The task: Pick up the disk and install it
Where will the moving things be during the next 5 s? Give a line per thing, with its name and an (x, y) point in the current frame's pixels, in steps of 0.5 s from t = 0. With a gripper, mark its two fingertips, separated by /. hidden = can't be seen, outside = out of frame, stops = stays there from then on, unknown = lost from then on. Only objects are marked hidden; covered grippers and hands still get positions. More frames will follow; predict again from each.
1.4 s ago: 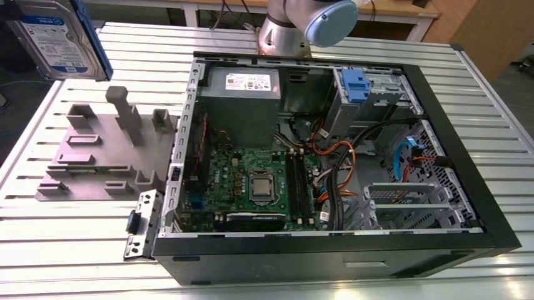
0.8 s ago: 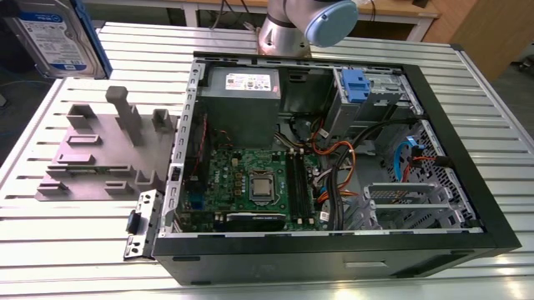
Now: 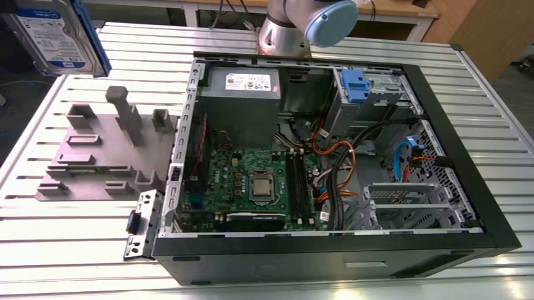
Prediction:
hard disk in blue caddy: (57, 34) (56, 32) (55, 30) (54, 28) (54, 26) (52, 24) (51, 21) (50, 19) (49, 16) (48, 13) (47, 10)
gripper: (20, 1)/(11, 11) outside/(9, 8) outside/(8, 6) outside/(6, 3) outside outside outside outside outside outside outside

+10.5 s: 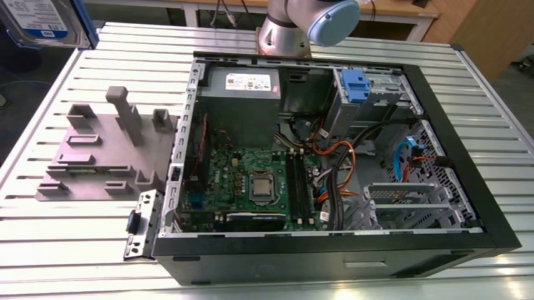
hard disk in blue caddy: (44, 8) (46, 9) (48, 9) (49, 9) (51, 9) (54, 9) (56, 9) (58, 9) (61, 10) (63, 10) (65, 10)

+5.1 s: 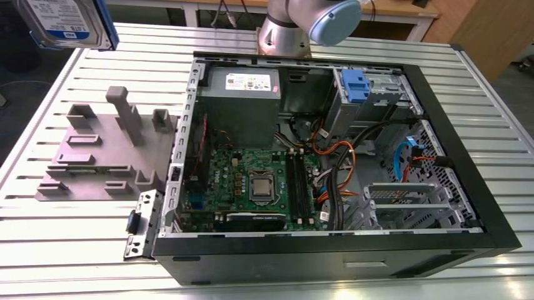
hard disk in blue caddy: (66, 10) (68, 10) (71, 10) (73, 10) (76, 11) (78, 11) (81, 11) (85, 11) (89, 11) (93, 11) (98, 12)

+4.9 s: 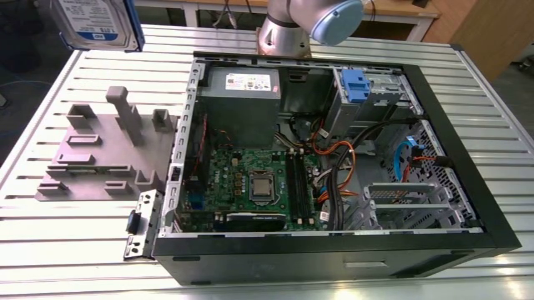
hard disk in blue caddy: (97, 12) (102, 12) (106, 12) (109, 12) (112, 12) (114, 12) (117, 13) (119, 13) (121, 13) (123, 13) (126, 13)

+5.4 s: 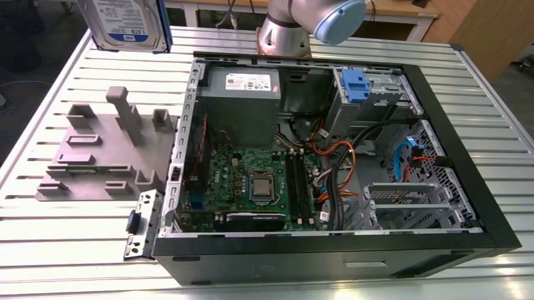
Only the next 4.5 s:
hard disk in blue caddy: (128, 13) (130, 13) (133, 13) (135, 13) (138, 13) (140, 13) (142, 13) (144, 14) stops

